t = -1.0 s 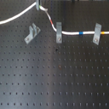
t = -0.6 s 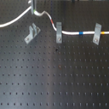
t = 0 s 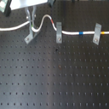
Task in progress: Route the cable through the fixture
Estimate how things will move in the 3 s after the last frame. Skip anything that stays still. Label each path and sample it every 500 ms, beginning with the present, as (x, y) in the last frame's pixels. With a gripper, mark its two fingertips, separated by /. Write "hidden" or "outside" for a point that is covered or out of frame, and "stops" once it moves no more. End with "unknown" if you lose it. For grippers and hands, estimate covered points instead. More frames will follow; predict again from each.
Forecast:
white cable with colored bands: (52, 21) (52, 22) (51, 23) (51, 23) (50, 25) stops
robot gripper: (31, 30)/(33, 29) (28, 31)/(31, 31) (27, 30)/(30, 31) (26, 30)/(29, 30) (24, 21)/(26, 22) (23, 13)/(25, 14) (26, 15)/(28, 15)

